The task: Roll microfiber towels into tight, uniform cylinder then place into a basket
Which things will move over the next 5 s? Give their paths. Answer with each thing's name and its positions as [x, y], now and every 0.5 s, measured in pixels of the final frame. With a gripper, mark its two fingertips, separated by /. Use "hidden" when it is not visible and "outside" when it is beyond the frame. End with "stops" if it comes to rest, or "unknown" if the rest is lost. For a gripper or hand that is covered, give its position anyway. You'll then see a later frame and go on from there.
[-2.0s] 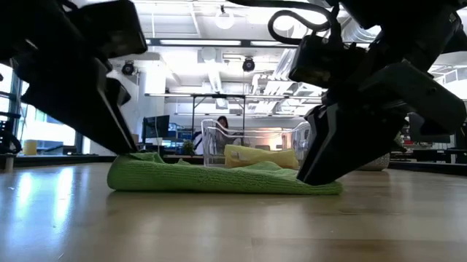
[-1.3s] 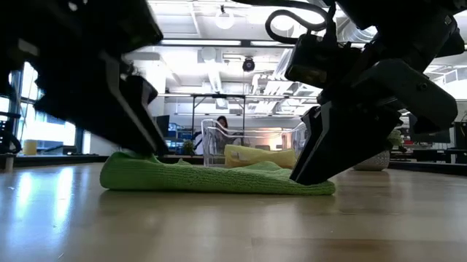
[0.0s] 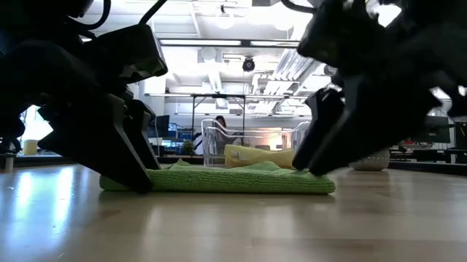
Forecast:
green microfiber towel: [217, 179] [214, 179] [210, 178] [202, 176] [197, 177] [196, 177] [196, 178] [191, 177] [179, 175] [185, 178] [177, 174]
left gripper: [147, 192]/[160, 174] [148, 189]/[158, 174] [146, 184]/[153, 172] [132, 177]/[138, 166] [125, 185]/[132, 171] [125, 185]/[132, 171] [125, 186]/[132, 171] [116, 183]/[126, 169] [95, 175]/[111, 164] [87, 171]/[102, 162] [79, 98]/[87, 96]
right gripper: [314, 174]/[296, 168] [308, 183]/[299, 173] [305, 190]/[302, 176] [316, 182]/[311, 169] [333, 158]/[320, 151] [341, 165]/[312, 150] [304, 193]/[291, 168] [297, 192]/[302, 173] [291, 182]/[324, 184] [296, 190]/[333, 184] [298, 191]/[336, 184]

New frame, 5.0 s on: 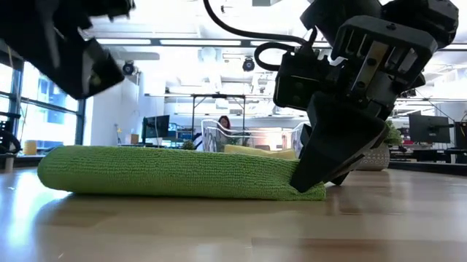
green microfiber towel: [177, 174] [177, 175] [190, 177] [202, 179] [201, 175] [197, 177] [191, 178] [186, 176] [183, 172] stops
left gripper: [79, 98]/[87, 96] [10, 162]/[78, 163] [52, 177]/[102, 167] [93, 193]/[125, 172] [97, 190]/[125, 172] [101, 188]/[125, 172] [101, 188]/[125, 171] [101, 188]/[125, 172] [90, 176]/[119, 161] [65, 143]/[108, 138] [89, 170]/[125, 152]
right gripper: [298, 191]/[336, 184] [298, 191]/[336, 184] [304, 188]/[331, 182] [309, 185]/[325, 180] [327, 160]/[304, 152] [303, 177]/[285, 167] [290, 190]/[279, 175] [283, 191]/[276, 175] [272, 180]/[290, 177] [274, 164]/[323, 182] [270, 162]/[331, 183]

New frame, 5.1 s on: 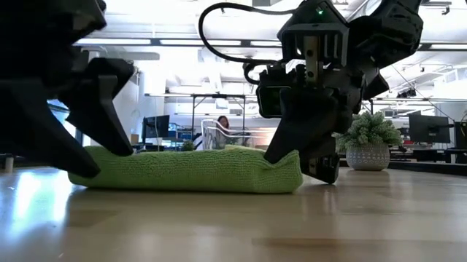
left gripper: [93, 175]/[128, 155] [95, 192]/[120, 173] [102, 191]/[123, 174] [110, 188]/[126, 174] [117, 185]/[129, 174] [110, 184]/[130, 169] [103, 183]/[131, 163] [122, 187]/[133, 171] [112, 182]/[127, 168] stops
right gripper: [269, 162]/[331, 183] [282, 171]/[322, 179] [283, 179]/[303, 178] [283, 186]/[283, 177] [281, 192]/[267, 176] [274, 187]/[280, 175] [267, 182]/[292, 175] [272, 183]/[303, 177] [287, 185]/[323, 180] [290, 187]/[307, 178] [292, 189]/[289, 176]

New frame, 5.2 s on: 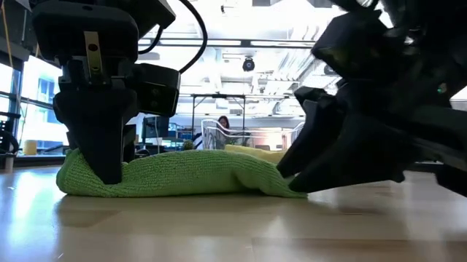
green microfiber towel: [180, 174] [181, 173] [184, 174] [183, 175] [179, 175] [180, 171] [181, 167] [187, 168] [204, 172] [213, 170] [212, 169]
left gripper: [112, 184]/[127, 168] [115, 184]/[128, 168] [115, 184]/[128, 168] [115, 184]/[128, 168] [111, 181]/[128, 166] [114, 136]/[127, 127] [66, 114]/[103, 117] [71, 153]/[116, 145] [117, 182]/[143, 163] [142, 183]/[150, 167] [154, 181]/[152, 167]
right gripper: [293, 189]/[280, 175] [283, 163]/[275, 152] [301, 176]/[278, 155] [295, 197]/[272, 172] [283, 190]/[280, 173] [286, 181]/[316, 179] [283, 172]/[335, 183] [278, 168]/[336, 183] [294, 169]/[339, 181] [322, 135]/[319, 140] [314, 146]/[292, 138]

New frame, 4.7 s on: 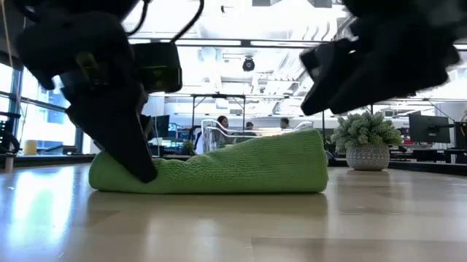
green microfiber towel: [215, 168] [211, 170] [204, 175] [201, 172] [198, 170] [219, 172] [225, 173] [227, 174] [223, 175] [215, 175] [211, 171]
left gripper: [150, 181]/[152, 167] [156, 180]/[152, 167] [149, 179]/[150, 166] [120, 147]/[132, 145] [85, 133]/[117, 143] [131, 196]/[155, 171] [153, 181]/[166, 172] [159, 176]/[170, 171] [160, 173]/[167, 168] [140, 157]/[149, 154] [111, 128]/[144, 127]
right gripper: [334, 112]/[305, 114] [301, 168]/[283, 154] [299, 188]/[291, 172] [295, 182]/[320, 178] [292, 177]/[346, 183] [291, 176]/[346, 183] [315, 149]/[325, 149] [343, 155]/[315, 143] [317, 193]/[300, 164] [302, 187]/[315, 171] [310, 185]/[352, 176]

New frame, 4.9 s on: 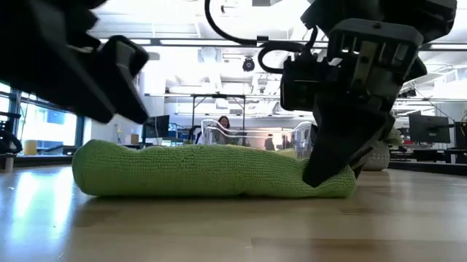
green microfiber towel: [209, 171] [219, 171] [228, 171] [234, 166] [235, 166] [229, 169] [224, 169] [223, 163] [220, 160] [215, 163] [215, 163]
left gripper: [107, 122]/[143, 122] [128, 156]/[146, 146] [149, 190]/[149, 169] [156, 181]/[108, 180] [160, 178]/[99, 182] [160, 177]/[98, 182] [128, 178]/[111, 174] [126, 139]/[139, 132] [123, 101]/[141, 98] [122, 107]/[141, 106] [185, 125]/[192, 121]
right gripper: [309, 186]/[352, 178] [311, 183]/[349, 172] [313, 180]/[346, 167] [342, 129]/[329, 124] [343, 134]/[320, 126] [333, 177]/[309, 154] [314, 190]/[304, 166] [296, 183]/[321, 171] [288, 179]/[338, 175] stops

